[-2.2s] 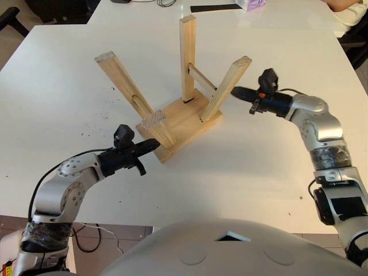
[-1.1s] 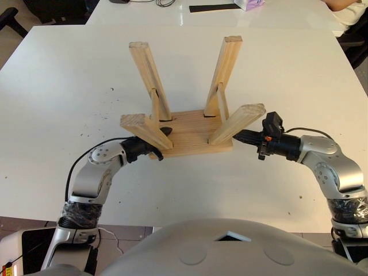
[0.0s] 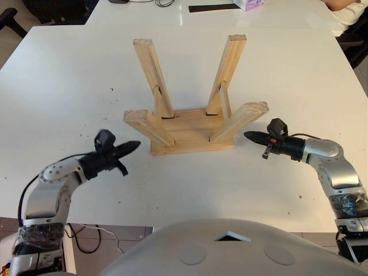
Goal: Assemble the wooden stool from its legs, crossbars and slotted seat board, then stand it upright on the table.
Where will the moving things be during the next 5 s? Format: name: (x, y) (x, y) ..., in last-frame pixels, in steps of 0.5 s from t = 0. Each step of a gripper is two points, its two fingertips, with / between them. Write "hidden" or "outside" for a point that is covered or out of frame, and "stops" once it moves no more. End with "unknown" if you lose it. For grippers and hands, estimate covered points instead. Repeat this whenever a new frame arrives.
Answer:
wooden stool: (193, 101) (192, 101) (194, 103) (198, 126) (201, 121) (203, 116) (204, 112) stops
left gripper: (139, 141)/(140, 144) (148, 148)/(149, 151) (150, 149)/(151, 152) (151, 183)/(152, 186) (149, 170)/(149, 174) (146, 158)/(147, 161) (145, 145)/(146, 148) (146, 135)/(148, 140) (150, 137)/(153, 147) (154, 140)/(158, 155) (156, 142)/(162, 157)
right gripper: (244, 133)/(244, 135) (233, 140)/(233, 143) (236, 143)/(235, 146) (251, 160)/(250, 164) (255, 154)/(255, 158) (260, 148)/(260, 152) (262, 140)/(262, 144) (260, 133)/(259, 138) (255, 137)/(253, 147) (251, 141)/(246, 156) (248, 143)/(242, 158)

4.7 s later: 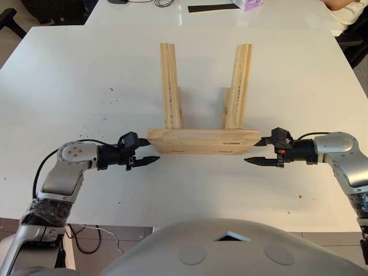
wooden stool: (204, 111) (204, 110) (204, 110) (204, 109) (204, 75) (201, 55) (195, 56) (189, 57) stops
left gripper: (155, 141)/(160, 158) (157, 142)/(162, 156) (159, 143)/(164, 155) (161, 144)/(166, 154) (152, 111)/(155, 109) (140, 85)/(140, 76) (122, 71)/(122, 60) (104, 56)/(103, 45) (43, 33)/(32, 24) (51, 48)/(72, 34) (49, 5)/(73, 0)
right gripper: (249, 143)/(244, 160) (247, 143)/(241, 158) (244, 143)/(239, 155) (242, 143)/(236, 153) (256, 101)/(253, 99) (267, 72)/(266, 63) (274, 62)/(273, 52) (281, 51)/(281, 42) (317, 21)/(324, 13) (315, 12)/(290, 7) (312, 0)/(286, 0)

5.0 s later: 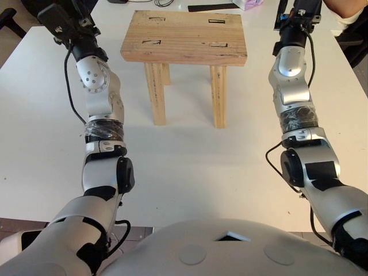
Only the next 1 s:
left gripper: (49, 5)/(73, 0) (57, 13)/(82, 6) (65, 22)/(90, 12)

